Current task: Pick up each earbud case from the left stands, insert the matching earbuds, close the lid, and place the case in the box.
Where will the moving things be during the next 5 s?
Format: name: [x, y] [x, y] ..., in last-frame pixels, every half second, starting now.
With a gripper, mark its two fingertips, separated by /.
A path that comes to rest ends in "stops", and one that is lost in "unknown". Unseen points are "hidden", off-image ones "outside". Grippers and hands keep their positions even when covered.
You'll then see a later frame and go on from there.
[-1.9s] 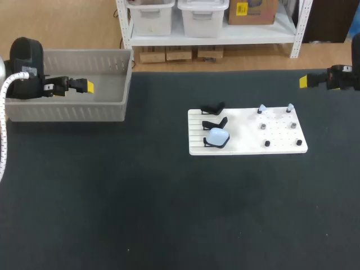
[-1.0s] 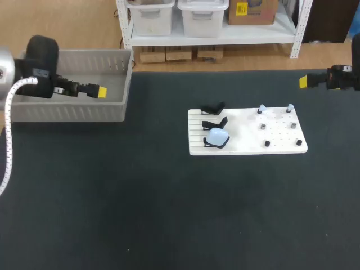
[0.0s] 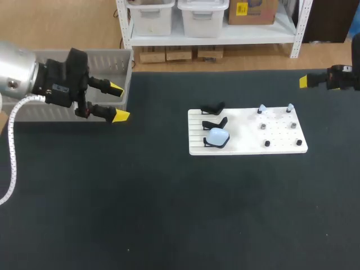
robot's left gripper: [122, 93]/[127, 115] [122, 93]/[127, 115] [143, 102]/[145, 128] [166, 106]/[167, 131] [183, 114]/[183, 139] [195, 121]/[196, 143] [203, 127]/[204, 145] [209, 128]/[209, 142] [211, 130]/[211, 142] [212, 132]/[212, 143] [214, 132]/[214, 143]

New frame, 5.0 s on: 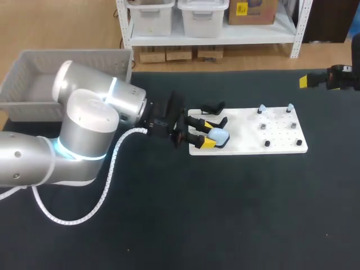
light blue earbud case: [218, 137] [218, 137] [216, 131] [215, 125] [214, 119] stops
robot's left gripper: [214, 132]/[214, 143] [216, 135]/[215, 142] [214, 132]/[214, 138] [212, 121]/[211, 128] [212, 118]/[212, 125] stops
robot's right gripper: [302, 85]/[327, 86] [302, 85]/[327, 86] [302, 85]/[327, 86] [302, 85]/[327, 86] [302, 85]/[327, 86] [302, 85]/[327, 86] [288, 90]/[313, 88] [255, 116]/[278, 108] [221, 131]/[246, 122] [212, 134]/[237, 127] [211, 130]/[237, 125]

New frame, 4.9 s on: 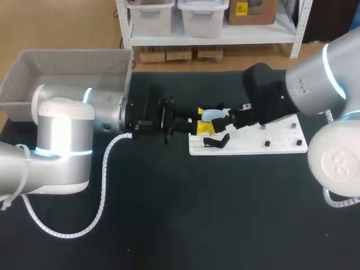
robot's right gripper: [211, 131]/[236, 126] [212, 129]/[238, 125] [212, 127]/[238, 124] [214, 125]/[240, 123] [214, 120]/[240, 118] [217, 103]/[244, 100] [251, 82]/[277, 68] [275, 90]/[303, 73] [282, 102]/[310, 84] stops

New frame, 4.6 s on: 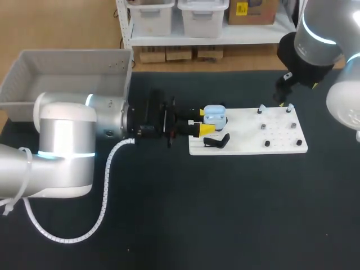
light blue earbud: [290, 107] [290, 107] [290, 107] [290, 107] [290, 107] [290, 107] [291, 107] [291, 108] [297, 99] [302, 90] [301, 89]
robot's right gripper: [281, 103]/[309, 87] [281, 105]/[308, 88] [279, 109]/[304, 92] [285, 110]/[299, 100] [285, 112]/[297, 104] [286, 112]/[296, 105] [287, 111]/[295, 106] [288, 110]/[294, 106] [289, 106]/[294, 103] [298, 93]/[303, 90] [297, 92]/[303, 89]

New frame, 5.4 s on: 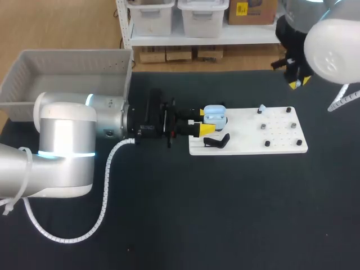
light blue earbud: [298, 84] [282, 91] [268, 97] [265, 97] [249, 104] [233, 109] [220, 110] [218, 105] [215, 109] [215, 112] [215, 113]
robot's right gripper: [295, 84]/[301, 82] [287, 86]/[295, 86] [263, 99]/[271, 98] [262, 99]/[270, 98] [242, 105]/[250, 107] [228, 112]/[236, 113] [219, 111]/[227, 112] [216, 106]/[223, 107] [215, 108]/[222, 110] [216, 110]/[223, 112] [216, 113]/[222, 115]

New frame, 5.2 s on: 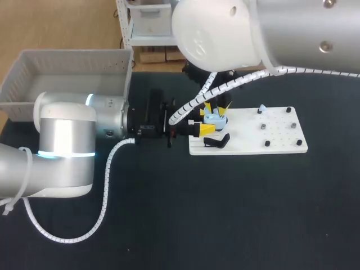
robot's right gripper: [216, 113]/[222, 115] [217, 114]/[223, 116] [217, 114]/[224, 117] [210, 95]/[240, 107] [253, 83]/[277, 89] [269, 87]/[288, 90] [264, 96]/[281, 99] [265, 101]/[281, 105] [261, 104]/[276, 108] [259, 107]/[273, 111] [259, 108]/[271, 112]

